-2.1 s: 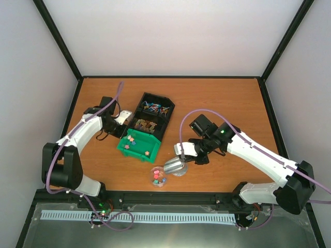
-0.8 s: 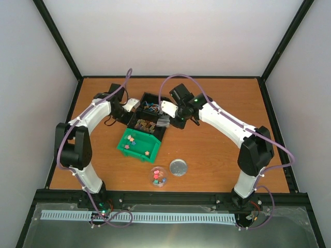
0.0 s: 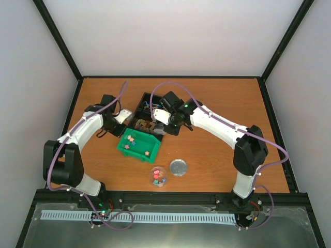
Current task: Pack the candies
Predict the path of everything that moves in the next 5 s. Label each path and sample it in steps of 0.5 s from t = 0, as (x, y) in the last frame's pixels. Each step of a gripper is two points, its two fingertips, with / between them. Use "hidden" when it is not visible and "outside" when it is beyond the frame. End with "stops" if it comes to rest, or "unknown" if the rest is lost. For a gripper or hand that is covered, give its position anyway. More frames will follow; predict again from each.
metal scoop: (160, 129) (161, 128) (160, 129) (160, 129) (159, 130) (159, 133) (160, 136) (155, 136) (149, 136) (149, 137) (147, 137)
green bin of star candies: (139, 146) (140, 146) (137, 149) (134, 152) (131, 156) (134, 157) (137, 158) stops
black bin of popsicle-shaped candies: (147, 126) (148, 126) (147, 129) (145, 133) (143, 137) stops
black bin of lollipops: (156, 106) (156, 106) (155, 109) (154, 113) (154, 116) stops
robot's left gripper: (122, 132)/(123, 133) (124, 128)/(131, 132) (124, 134)/(126, 135) (117, 141)/(119, 143) (121, 130)/(127, 133) (126, 132)/(129, 133) (127, 134)/(130, 135) (129, 134)/(129, 134) (129, 133)/(129, 133) stops
robot's right gripper: (167, 128)/(167, 127) (168, 127)/(169, 126) (170, 124)/(170, 123) (165, 129)/(166, 128) (165, 129)/(165, 128) (165, 133)/(166, 132) (163, 135)/(163, 134) (155, 135)/(156, 134) (154, 137)/(155, 136) (157, 139)/(157, 139) (154, 137)/(154, 136)

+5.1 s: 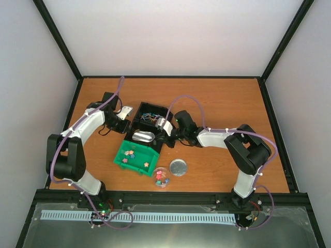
metal scoop: (146, 137) (150, 137) (155, 130) (161, 133) (164, 132) (162, 135) (157, 135) (157, 135) (151, 133) (148, 135) (147, 138)
robot's right gripper: (155, 138)/(155, 137) (162, 138)/(162, 137) (167, 137)/(167, 136) (169, 133)/(169, 132) (169, 130)/(169, 129) (164, 133)/(165, 132) (160, 132)/(160, 131) (163, 135)/(163, 134) (156, 132)/(156, 132) (152, 135)/(153, 134) (154, 140)/(154, 140)

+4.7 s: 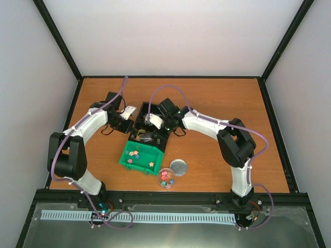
metal scoop: (147, 136) (147, 138) (148, 138) (152, 135) (155, 129) (159, 131) (171, 148) (182, 165) (179, 156) (173, 139) (165, 138)
robot's right gripper: (153, 138)/(153, 137) (152, 139)/(153, 138) (158, 140)/(158, 139) (161, 139)/(162, 138) (165, 131)/(165, 131) (173, 130)/(173, 130) (191, 153)/(190, 152) (194, 161)/(193, 160) (191, 163)/(191, 162) (183, 137)/(182, 136) (168, 132)/(168, 131)

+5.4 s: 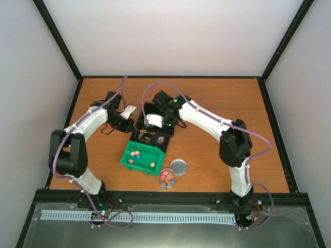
metal scoop: (158, 138) (146, 136) (148, 139) (152, 135) (156, 133) (161, 135) (169, 147) (176, 159) (183, 169) (180, 159) (171, 122)
robot's left gripper: (134, 131)/(134, 131) (134, 131)/(134, 131) (135, 131)/(135, 131) (135, 131)/(135, 131) (135, 131)/(135, 131) (135, 131)/(135, 131) (135, 132)/(135, 132) (134, 132)/(134, 132) (135, 132)/(135, 132) (133, 133)/(133, 133) (126, 140)/(130, 142)
robot's right gripper: (161, 136)/(161, 135) (152, 136)/(152, 135) (157, 140)/(157, 140) (161, 138)/(161, 137) (166, 135)/(166, 135) (173, 134)/(173, 133) (187, 152)/(186, 151) (194, 162)/(194, 161) (193, 165)/(193, 164) (191, 157)/(191, 157) (180, 118)/(180, 117)

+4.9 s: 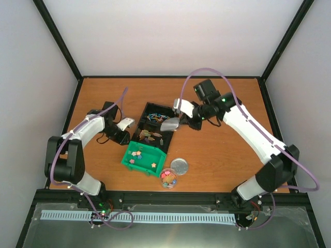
metal scoop: (171, 124) (170, 106) (172, 112) (173, 118) (173, 119) (172, 118) (170, 117) (172, 117) (174, 118) (171, 121) (166, 121)
black bin of lollipops: (160, 115) (161, 115) (161, 115) (161, 115) (162, 115) (162, 116) (162, 116) (163, 116) (164, 117) stops
robot's left gripper: (127, 142)/(130, 143) (132, 125)/(138, 128) (137, 129)/(140, 130) (133, 135)/(133, 135) (134, 130)/(139, 134) (140, 131)/(142, 131) stops
robot's right gripper: (181, 123)/(181, 122) (177, 104)/(177, 103) (178, 111)/(178, 111) (178, 115)/(179, 114) (176, 114)/(176, 113) (173, 116)/(173, 115) (171, 114)/(171, 113) (174, 114)/(174, 113) (177, 115)/(177, 114) (179, 119)/(179, 118) (172, 122)/(172, 121)

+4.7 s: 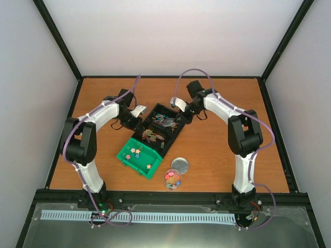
metal scoop: (169, 122) (163, 120) (163, 121) (164, 120) (167, 120) (167, 122) (177, 146) (184, 164) (188, 170) (190, 166) (189, 159)
robot's right gripper: (175, 122)/(175, 121) (169, 122)/(169, 121) (169, 124)/(169, 124) (172, 123)/(172, 122) (176, 123)/(176, 122) (179, 124)/(179, 124) (193, 147)/(193, 146) (198, 163)/(198, 162) (201, 166)/(201, 165) (201, 166)/(201, 165) (202, 162)/(201, 161)

